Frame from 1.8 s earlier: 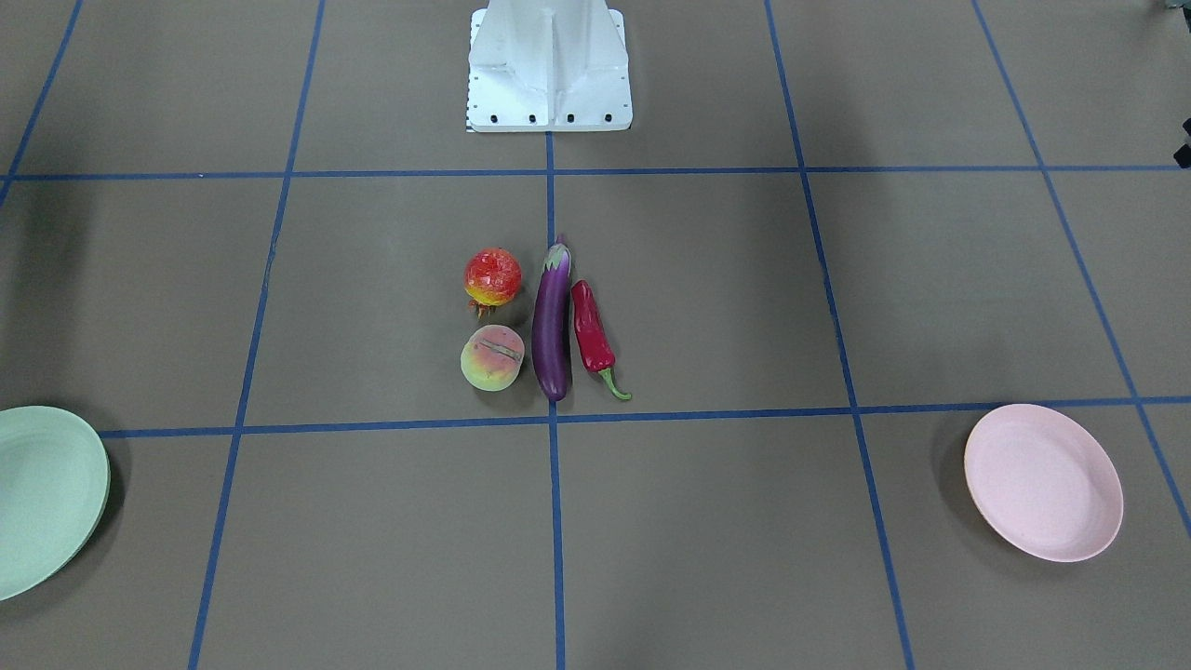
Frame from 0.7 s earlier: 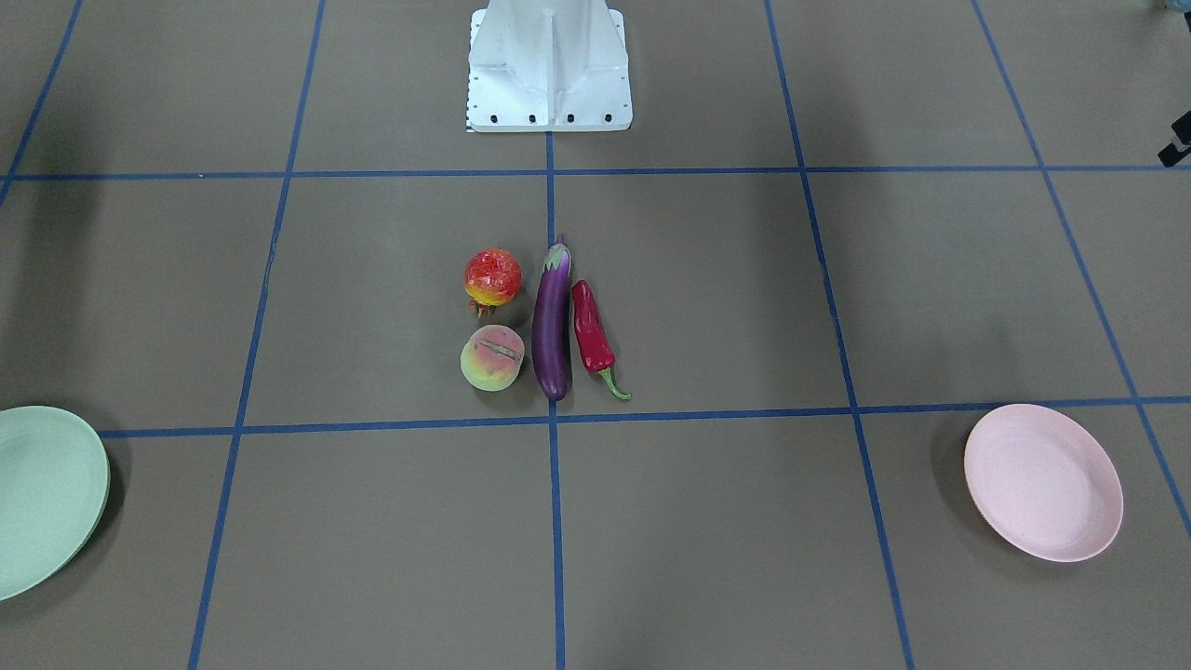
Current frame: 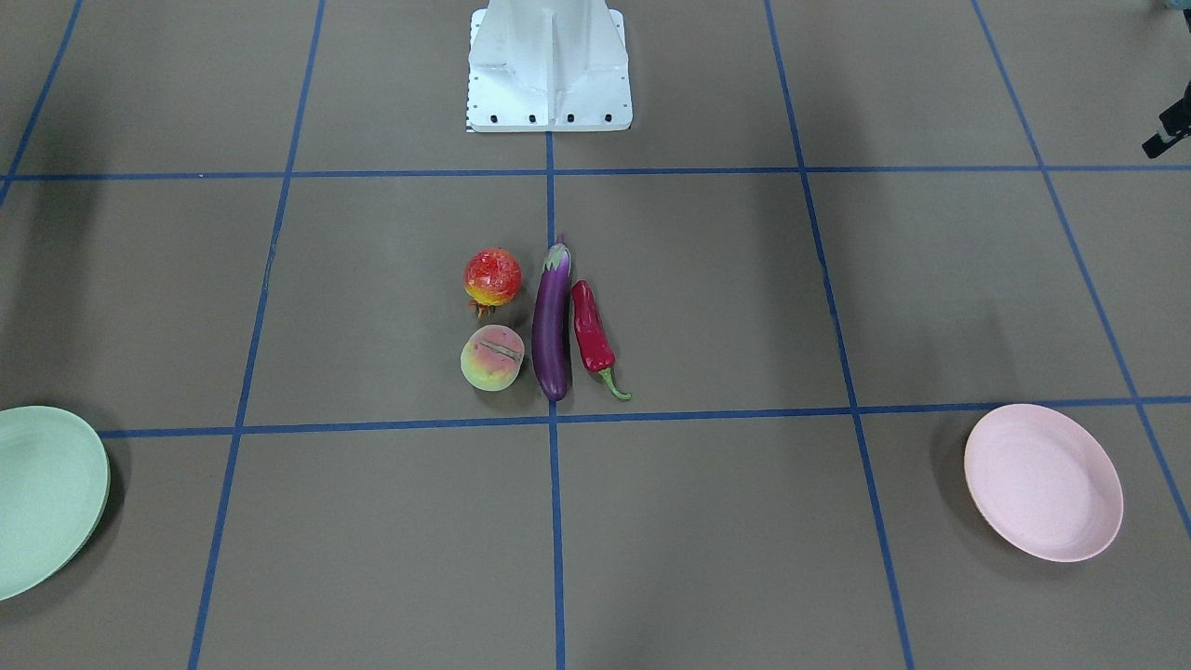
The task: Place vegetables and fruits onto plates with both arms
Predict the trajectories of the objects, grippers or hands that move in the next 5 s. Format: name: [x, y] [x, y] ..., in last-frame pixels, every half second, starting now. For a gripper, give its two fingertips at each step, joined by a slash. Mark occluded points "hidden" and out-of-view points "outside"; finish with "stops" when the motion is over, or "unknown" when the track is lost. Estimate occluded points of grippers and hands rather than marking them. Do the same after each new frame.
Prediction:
red chili pepper: [594, 335] [594, 335] [594, 335] [594, 335] [594, 335] [600, 336] [610, 339] [689, 353] [939, 399] [1002, 457] [1040, 502]
robot's left gripper: outside/[1150, 153] [1126, 186]/[1072, 185] [937, 226]/[880, 232] [763, 267]/[703, 278] [654, 301]/[595, 316] [621, 309]/[568, 323] [604, 319]/[585, 324] [683, 307]/[664, 312] [927, 379]/[910, 389] [1059, 462]/[1044, 475] [1089, 467]/[1052, 501]
robot's right gripper: outside outside outside [61, 225]/[8, 247] [102, 228]/[51, 246] [125, 227]/[77, 242] [131, 229]/[81, 244] [189, 257]/[137, 267] [346, 286]/[290, 291] [458, 305]/[403, 305] [506, 338]/[451, 333]

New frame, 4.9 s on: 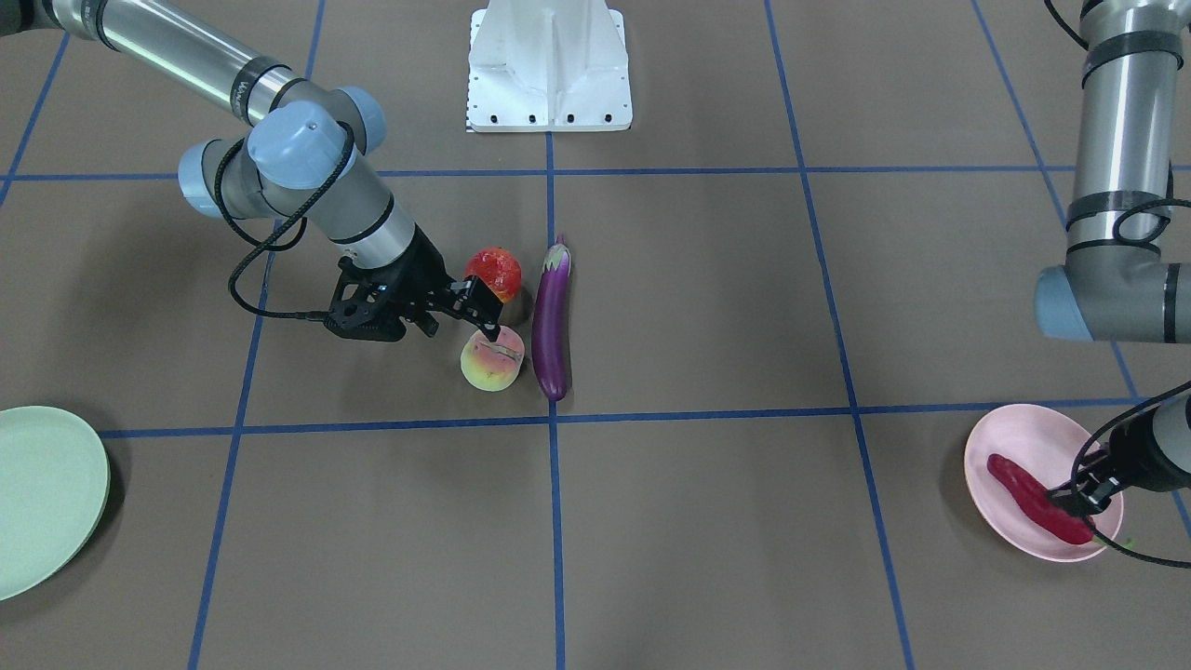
pink-yellow peach: [493, 357] [494, 359] [495, 361] [382, 416] [268, 471] [188, 510] hidden hidden hidden hidden hidden
purple eggplant: [551, 322] [551, 322] [551, 322] [551, 322] [551, 322] [551, 322] [551, 322] [551, 322] [549, 325] [547, 329] [706, 378]
red pomegranate: [493, 279] [493, 279] [493, 279] [493, 279] [493, 279] [493, 279] [493, 279] [493, 279] [480, 281] stops
robot's left gripper: [1082, 471]/[1054, 496] [1096, 461]/[1049, 504] [1059, 450]/[1018, 498] [860, 372]/[813, 408] [684, 299]/[629, 324] [602, 301]/[545, 322] [582, 310]/[525, 333] [583, 314]/[526, 336] [572, 311]/[522, 330] [553, 322]/[528, 331] [659, 346]/[635, 358]
robot's right gripper: [499, 332]/[444, 329] [517, 347]/[463, 339] [528, 359]/[476, 348] [522, 365]/[481, 353] [409, 435]/[370, 413] [144, 531]/[98, 505] [17, 532]/outside outside outside outside [38, 447]/outside

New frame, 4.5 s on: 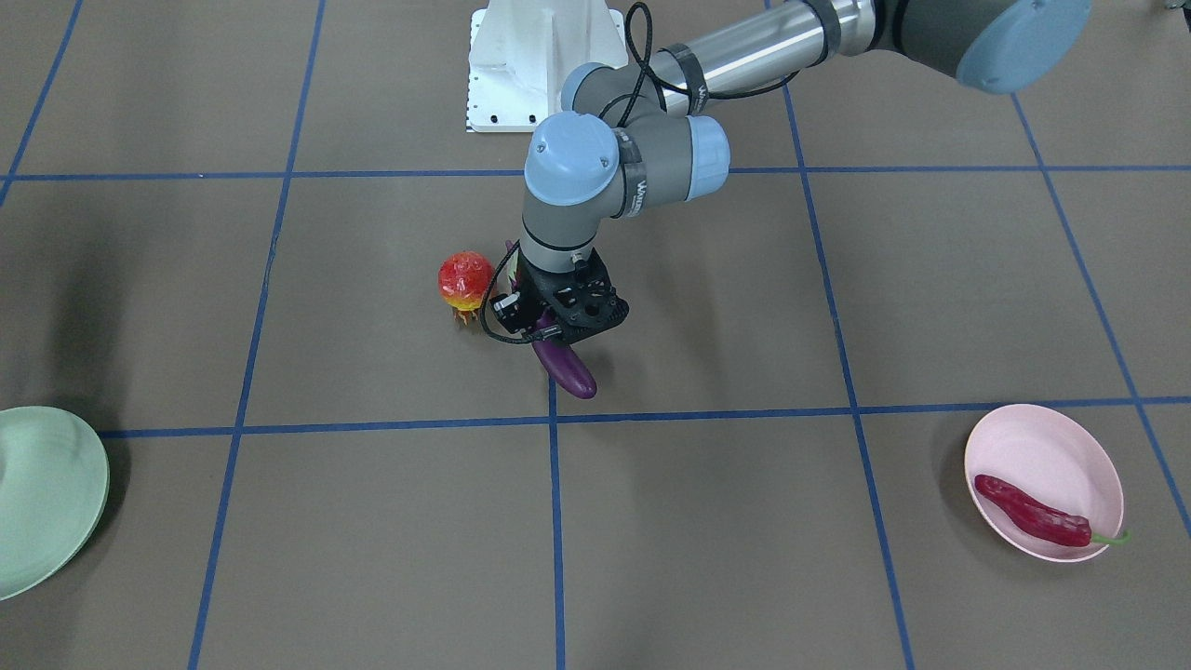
purple eggplant: [547, 329] [717, 381] [887, 433] [1057, 485] stops
red pomegranate: [465, 283] [471, 283] [477, 283] [484, 283] [484, 283] [484, 283] [484, 283] [484, 283] [469, 294] [445, 313] [421, 331]
robot's left gripper: [555, 323]/[530, 332] [673, 349]/[649, 362] [913, 426]/[901, 449] [1052, 478]/[1046, 504] [1071, 470]/[1063, 495] [1054, 443]/[1036, 501] [1028, 439]/[1014, 500] [1020, 437]/[1008, 499] [1013, 433]/[1000, 494] [1004, 431]/[991, 493] [993, 429]/[979, 490]
robot's right gripper: outside [48, 443]/outside [242, 371]/[184, 365] [372, 303]/[317, 298] [409, 276]/[355, 273] [441, 263]/[387, 260] [493, 256]/[442, 249] [512, 261]/[467, 248] [516, 272]/[471, 257] [512, 279]/[475, 266] [484, 303]/[449, 288]

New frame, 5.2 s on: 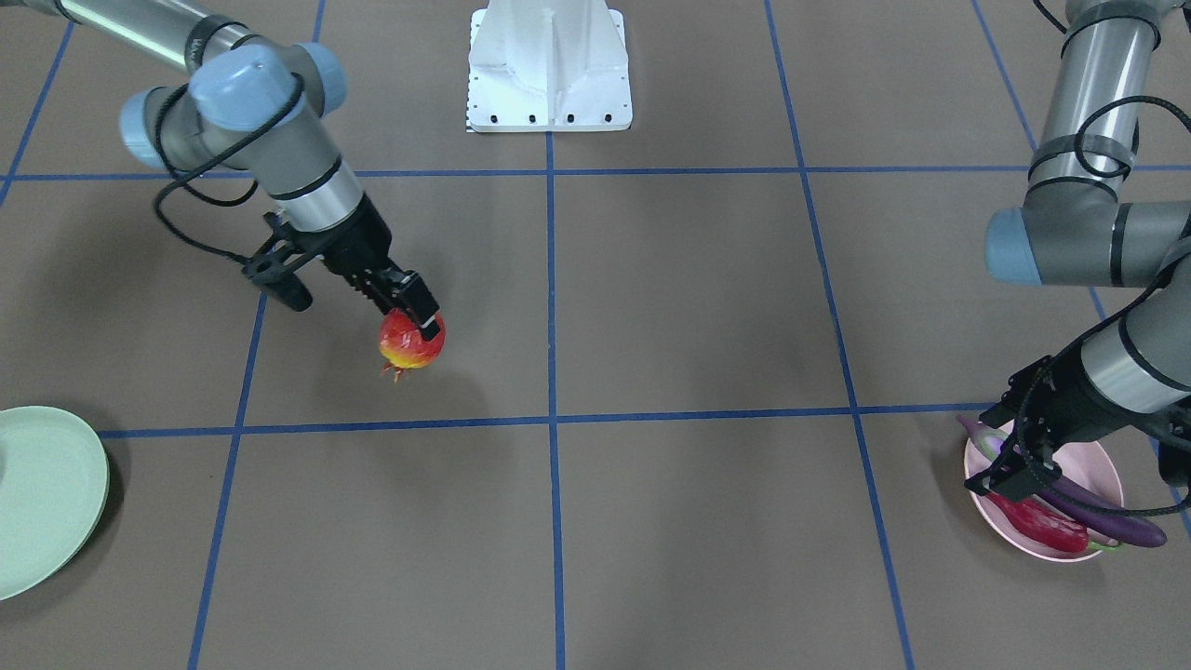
red pomegranate: [411, 339] [244, 385] [76, 431] [14, 452] [9, 461] [38, 477] [59, 488] stops
robot's left gripper: [985, 425]/[970, 484] [965, 378]/[939, 425] [1040, 330]/[991, 347] [1110, 296]/[1053, 302] [1120, 270]/[1061, 275] [1123, 253]/[1064, 258] [1132, 239]/[1072, 243] [1173, 227]/[1109, 229] outside/[1157, 212] stops
robot's right gripper: [435, 333]/[400, 315] [268, 395]/[222, 377] [102, 423]/[43, 413] [43, 432]/outside [56, 440]/outside [46, 422]/outside outside outside outside outside outside

